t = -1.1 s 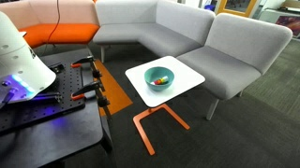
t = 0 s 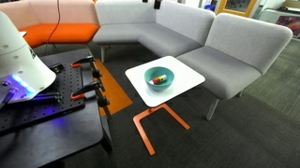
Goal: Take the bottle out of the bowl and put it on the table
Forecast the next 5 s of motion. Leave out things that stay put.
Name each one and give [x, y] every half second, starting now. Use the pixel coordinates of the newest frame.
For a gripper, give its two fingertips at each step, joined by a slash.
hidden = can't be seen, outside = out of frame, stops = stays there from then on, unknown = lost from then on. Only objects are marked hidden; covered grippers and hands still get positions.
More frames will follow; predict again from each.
small colorful glue bottle: [158, 80] [158, 80] [159, 81] [159, 81] [159, 81] [160, 81] [158, 74] [153, 63] [147, 60] [147, 67] [147, 67]
gripper: [157, 9]/[146, 3] [165, 63]/[156, 53] [171, 73]/[161, 64] [171, 73]/[161, 64] [166, 84]/[157, 75] [166, 85]/[160, 80] [164, 77]/[161, 74] [163, 61]/[159, 59] [149, 62]/[145, 60] [153, 67]/[150, 66] [154, 68]/[151, 65]

